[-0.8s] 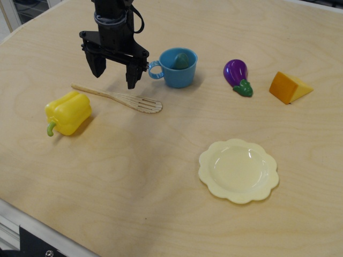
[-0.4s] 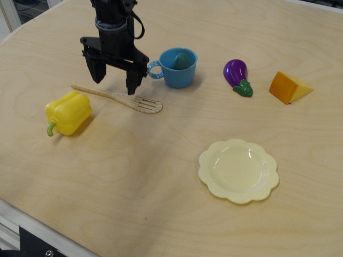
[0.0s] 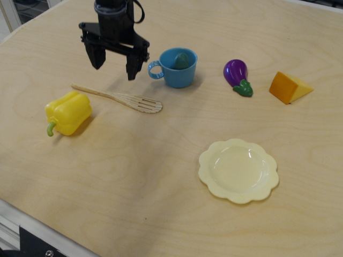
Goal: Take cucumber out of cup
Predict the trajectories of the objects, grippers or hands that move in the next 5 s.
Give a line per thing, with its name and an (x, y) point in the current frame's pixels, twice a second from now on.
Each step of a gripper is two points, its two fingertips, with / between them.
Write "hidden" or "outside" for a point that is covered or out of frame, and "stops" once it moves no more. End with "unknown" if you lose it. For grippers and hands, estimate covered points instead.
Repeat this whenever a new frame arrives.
green toy cucumber: (180, 66) (180, 66) (180, 66) (180, 66) (180, 66) (180, 66) (179, 65) (178, 62) (179, 40) (186, 43) (176, 88)
black robot gripper: (97, 69)/(131, 80) (138, 55)/(172, 67) (172, 48)/(206, 62) (179, 52)/(212, 66) (173, 56)/(206, 70) (170, 59)/(199, 71) (170, 59)/(193, 67) (170, 56)/(187, 62) (170, 35)/(188, 41) (176, 38)/(195, 43) (165, 85)/(183, 93)

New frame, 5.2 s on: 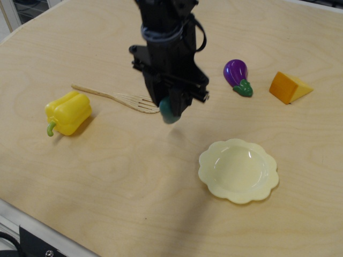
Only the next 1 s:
green toy cucumber: (170, 109) (158, 134) (153, 149)
black robot gripper: (158, 107)/(176, 116) (147, 133)/(165, 143) (135, 143)/(167, 165)

